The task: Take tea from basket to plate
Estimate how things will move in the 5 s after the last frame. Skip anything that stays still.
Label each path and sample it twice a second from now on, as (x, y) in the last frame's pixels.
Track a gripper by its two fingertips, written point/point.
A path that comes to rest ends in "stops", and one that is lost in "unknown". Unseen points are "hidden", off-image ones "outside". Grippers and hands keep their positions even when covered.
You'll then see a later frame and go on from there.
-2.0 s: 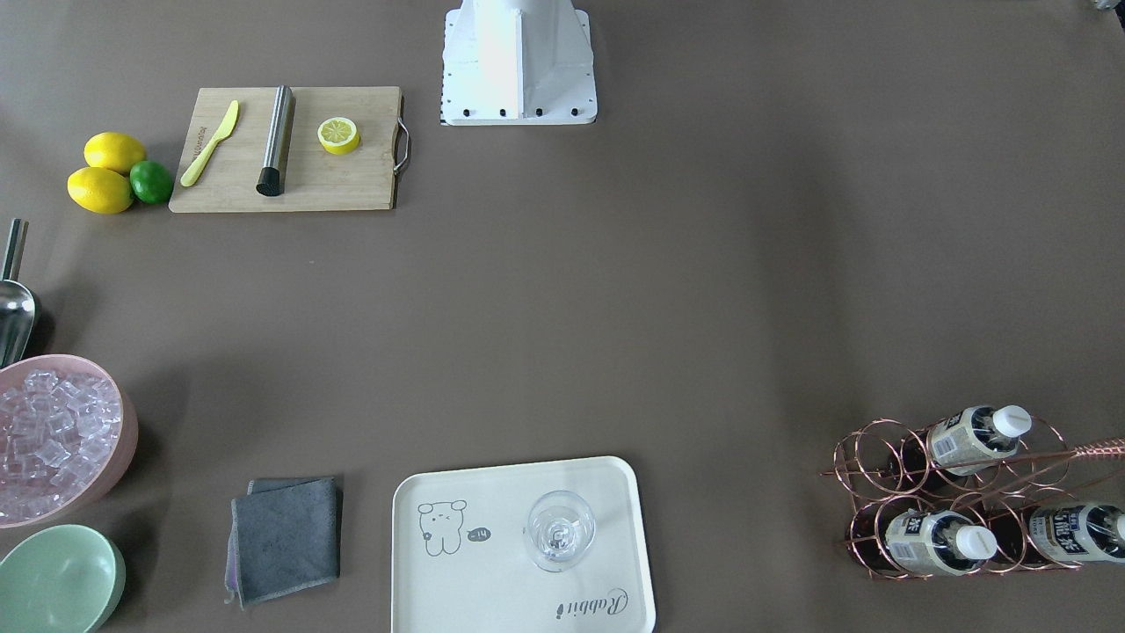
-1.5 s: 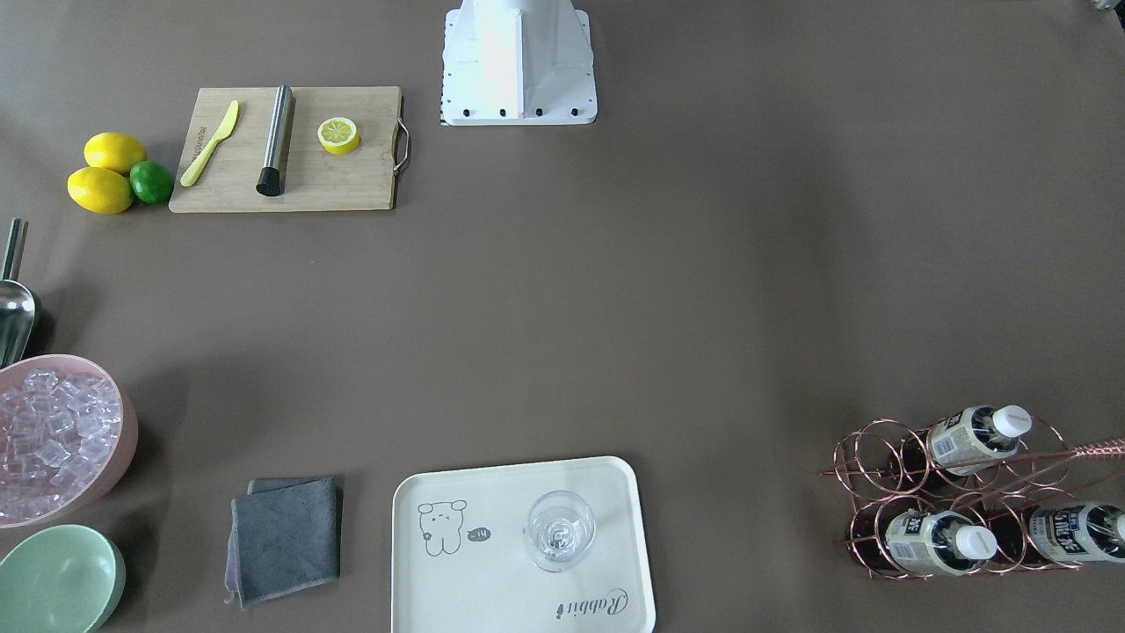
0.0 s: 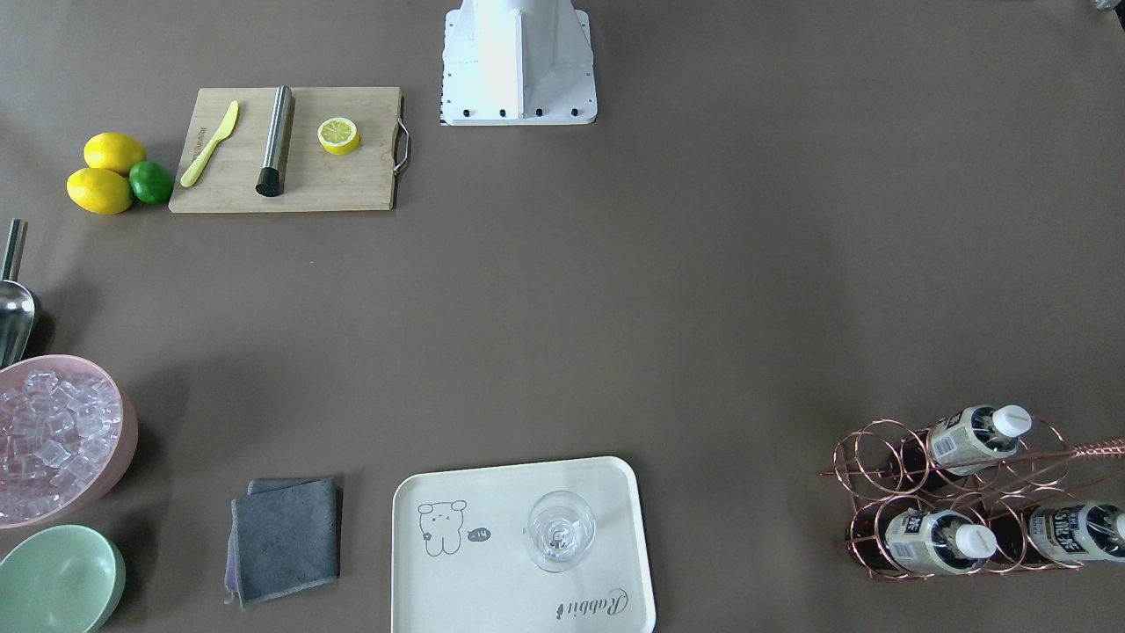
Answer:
copper wire basket: (977, 498) (977, 498) (977, 498) (977, 498) (977, 498) (979, 493) (987, 467) (975, 429) (959, 389) (916, 348) (730, 303)
white-capped tea bottle: (926, 540) (926, 540) (926, 540) (926, 540) (926, 540) (928, 537) (939, 520) (931, 485) (920, 447) (878, 406) (677, 350)
white-capped tea bottle: (962, 443) (962, 443) (962, 443) (962, 443) (962, 443) (964, 440) (980, 425) (969, 387) (954, 346) (910, 305) (723, 263)
white-capped tea bottle: (1065, 533) (1065, 533) (1065, 533) (1065, 533) (1065, 533) (1068, 528) (1082, 502) (1076, 458) (1065, 411) (1024, 364) (823, 319)
robot's left gripper: outside outside outside outside/(1114, 435) outside/(1114, 436) outside outside outside outside (903, 224)/(889, 206) (690, 186)/(681, 168)

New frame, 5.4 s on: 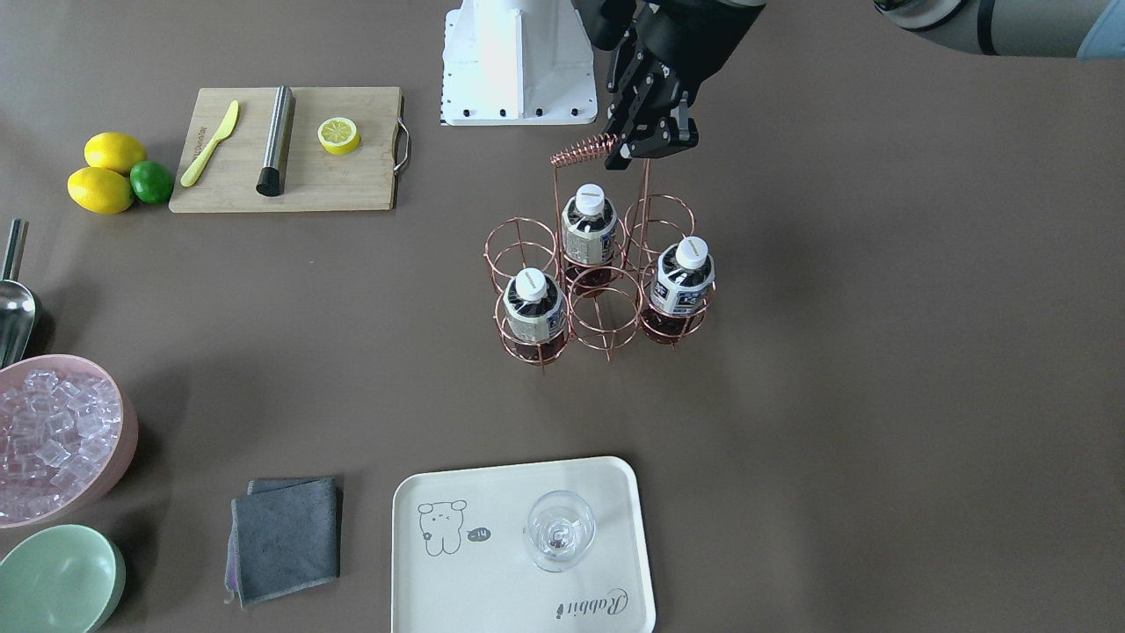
copper wire basket: (598, 271) (550, 244) (509, 228) (473, 218) (472, 224) stops
white-capped tea bottle: (533, 309) (485, 283) (444, 265) (408, 252) (410, 259) (413, 266) stops
white-capped tea bottle: (589, 234) (547, 209) (507, 194) (469, 185) stops
white-capped tea bottle: (678, 287) (629, 270) (585, 256) (547, 244) stops
robot's left gripper: (605, 175)/(599, 158) (543, 179)/(539, 162) (490, 159)/(487, 142) (488, 183)/(485, 167) (493, 191)/(490, 175) stops
robot's right gripper: outside outside outside outside outside (127, 305)/(59, 302) (286, 315)/(220, 297) (408, 319)/(338, 290) (444, 301)/(384, 276) (443, 286)/(397, 265) (448, 275)/(411, 259)

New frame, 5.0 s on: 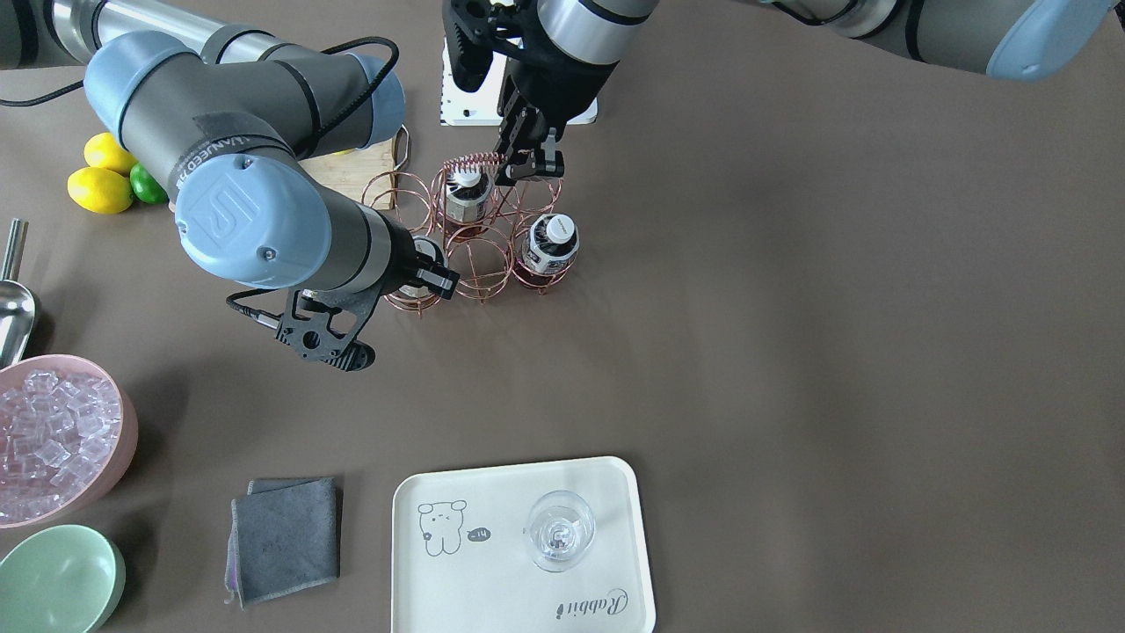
copper wire basket: (469, 230) (469, 228) (470, 228) (477, 234) (485, 241) (500, 249) (556, 263) (626, 286) (731, 328) (836, 371) (926, 412)
white-capped tea bottle: (415, 269) (412, 255) (408, 249) (395, 296) (383, 344) (377, 391) (399, 433) (416, 468) (422, 485) (427, 502) (431, 513)
white-capped tea bottle: (468, 193) (468, 192) (469, 191) (477, 197) (485, 203) (502, 210) (555, 224) (624, 246) (727, 284) (830, 323) (927, 362)
white-capped tea bottle: (550, 246) (549, 244) (549, 244) (555, 255) (561, 265) (577, 276) (641, 288) (720, 307) (834, 343) (947, 380) (1038, 430)
robot's left gripper: (498, 192)/(495, 175) (497, 191)/(494, 174) (497, 190)/(494, 174) (497, 190)/(494, 174) (497, 182)/(495, 165) (514, 151)/(511, 134) (566, 163)/(561, 146) (709, 186)/(699, 168) (906, 245)/(889, 226) (1073, 275)/(1051, 255) outside
robot's right gripper: (448, 275)/(411, 259) (439, 273)/(413, 261) (423, 232)/(398, 220) (381, 205)/(356, 190) (348, 255)/(321, 239) (359, 383)/(332, 368) (372, 447)/(347, 434) (417, 459)/(390, 449) (425, 483)/(397, 475) (435, 494)/(410, 488) (414, 503)/(413, 503)

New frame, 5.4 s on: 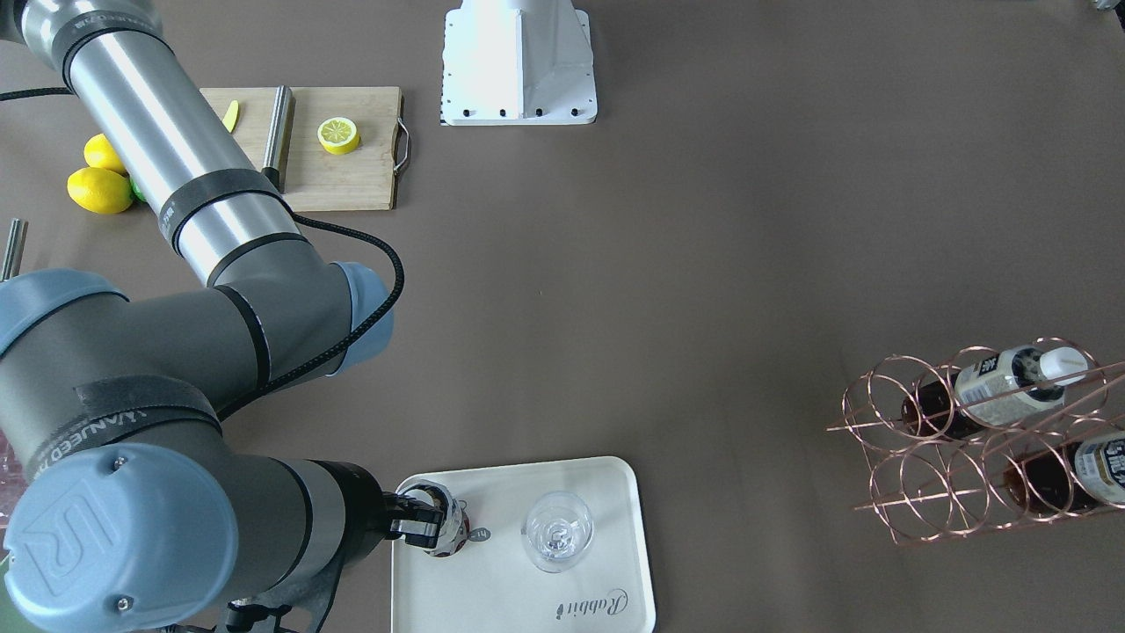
copper wire basket: (984, 441) (987, 463) (989, 484) (991, 505) (993, 509) (994, 513) (991, 524) (989, 534) stops
white-capped tea bottle: (993, 390) (990, 417) (987, 443) (984, 468) (985, 472) (986, 476) (983, 486) (980, 495) stops
white-capped tea bottle: (1093, 471) (1089, 496) (1084, 521) (1079, 545) (1080, 548) (1080, 552) (1078, 561) (1075, 569) stops
robot's right gripper: (411, 506)/(411, 506) (396, 493)/(395, 493) (304, 432)/(264, 430) (169, 324)/(81, 330) outside outside outside outside outside stops

